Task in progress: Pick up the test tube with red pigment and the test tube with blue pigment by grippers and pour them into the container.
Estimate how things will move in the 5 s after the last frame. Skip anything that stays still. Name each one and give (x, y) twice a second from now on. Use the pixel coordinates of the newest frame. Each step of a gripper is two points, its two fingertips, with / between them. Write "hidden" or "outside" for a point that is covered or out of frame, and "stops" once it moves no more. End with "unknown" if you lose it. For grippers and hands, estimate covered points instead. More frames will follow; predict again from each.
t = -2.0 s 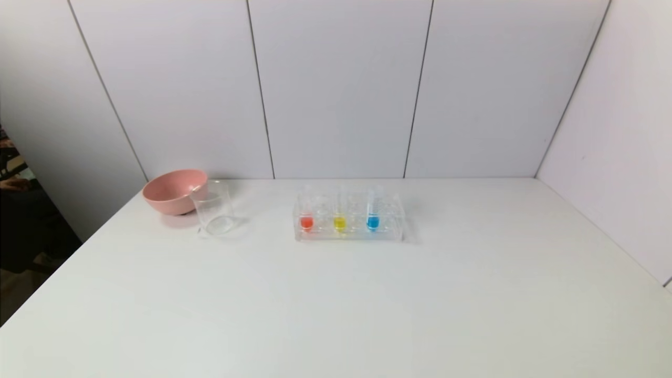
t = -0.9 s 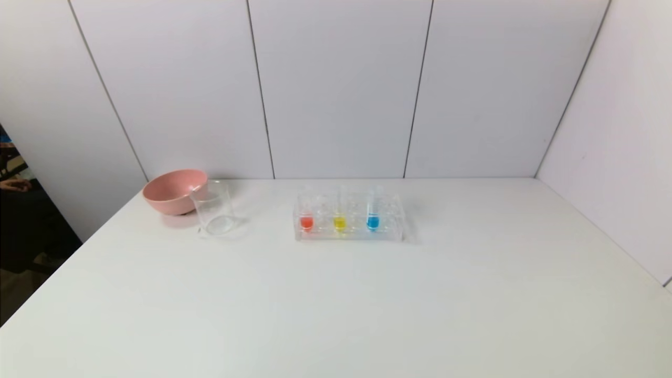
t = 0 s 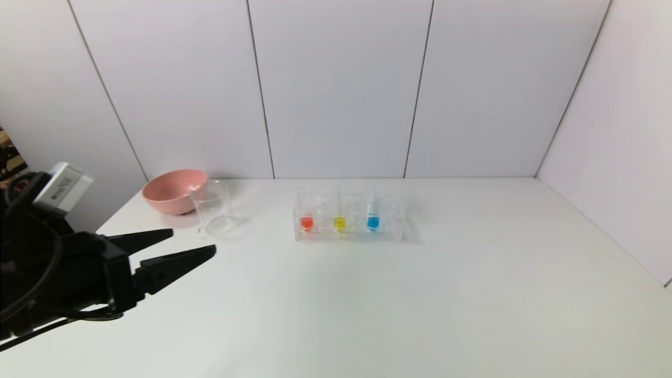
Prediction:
test tube with red liquid: (306, 210) (306, 210) hidden hidden hidden hidden hidden hidden hidden (249, 185) (164, 189)
robot's left gripper: (174, 234)/(212, 248) (257, 216)/(309, 221) (273, 201)/(321, 199) (277, 205)/(320, 202) (284, 204)/(320, 202) (300, 201)/(310, 201) (300, 194)/(310, 194) (299, 169)/(309, 169) (298, 169)/(309, 169) (249, 174)/(259, 175) (154, 174)/(162, 175)

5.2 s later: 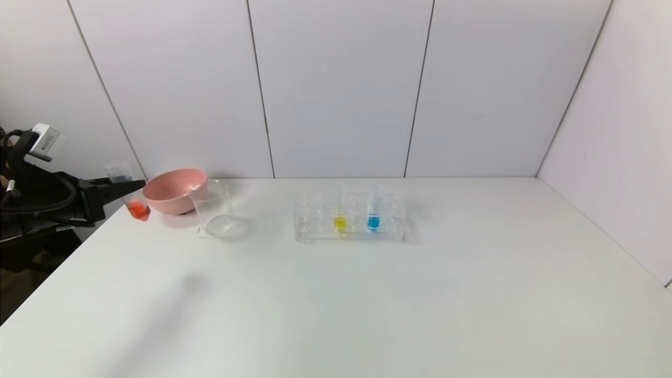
test tube with red liquid: (128, 191) (141, 188) (154, 185) (162, 184) (159, 189) (163, 187) (167, 185) stops
robot's left gripper: (132, 182)/(139, 184) (141, 181)/(149, 184) (160, 164)/(167, 166) (164, 182)/(172, 184) (165, 177)/(173, 181) (179, 173)/(184, 180) (177, 177)/(180, 185) (178, 178)/(180, 187) (186, 181)/(187, 190) (180, 182)/(181, 191) (175, 182)/(175, 192)

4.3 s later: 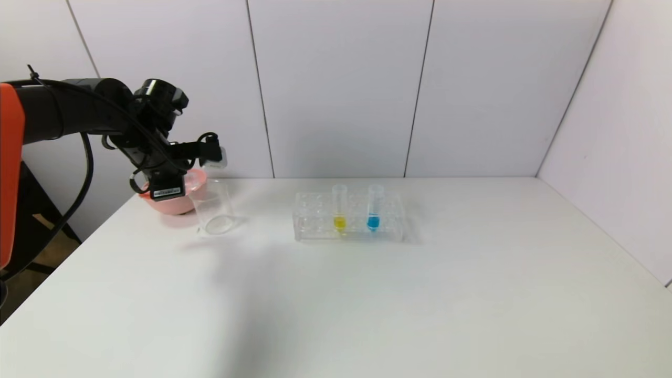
test tube with red liquid: (171, 185) (170, 185) (170, 185) (169, 185) (169, 184) (169, 182) (166, 178) (163, 174) (151, 168) (135, 162) (154, 165)
robot's left gripper: (180, 181)/(181, 191) (176, 183)/(177, 192) (176, 182)/(176, 192) (177, 183)/(177, 193) (176, 182)/(176, 192) (178, 179)/(177, 189) (189, 170)/(193, 179) (179, 143)/(189, 146) (148, 166)/(160, 166) (130, 148)/(143, 147) (154, 153)/(165, 151)

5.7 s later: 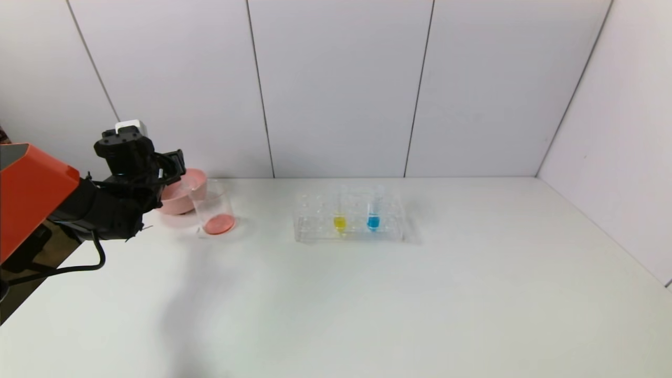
test tube with red liquid: (168, 181) (176, 192) stops
robot's left gripper: (146, 159)/(177, 152) (150, 175)/(195, 168) (212, 196)/(249, 207) (311, 237)/(360, 271) (353, 216)/(412, 226) (365, 220)/(416, 223) (360, 200)/(406, 200) (359, 198)/(402, 198) (357, 196)/(399, 196) (368, 193)/(383, 193) (371, 193)/(381, 193)

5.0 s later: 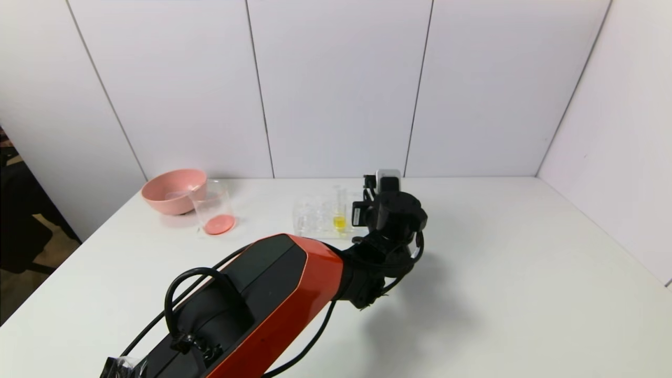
test tube with blue liquid: hidden hidden hidden hidden (314, 202) (176, 192) (113, 206) (128, 196) (152, 177) (155, 185) (160, 184)
robot's left gripper: (371, 193)/(381, 193) (372, 176)/(383, 177) (372, 153)/(384, 153) (373, 165)/(385, 166) (317, 181)/(328, 186) (183, 169)/(190, 173) (128, 182)/(131, 189) (140, 173)/(144, 178) (166, 159)/(170, 161) (170, 172)/(175, 176) (170, 180)/(174, 187)

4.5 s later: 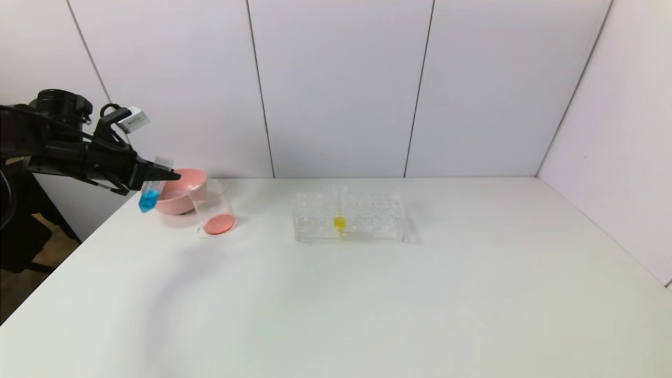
test tube with blue liquid: (154, 185) (159, 184) (165, 182) (169, 181) (171, 179) (173, 177) (174, 175) (171, 178) (167, 181) (163, 184) (159, 182)
robot's left gripper: (170, 171)/(175, 175) (170, 180)/(174, 187) (180, 177)/(184, 184) (187, 173)/(191, 181) (190, 170)/(193, 178) (192, 169)/(195, 178) (191, 169)/(194, 178) (191, 172)/(193, 181) (186, 177)/(188, 187) (181, 181)/(182, 191) (177, 180)/(177, 190)

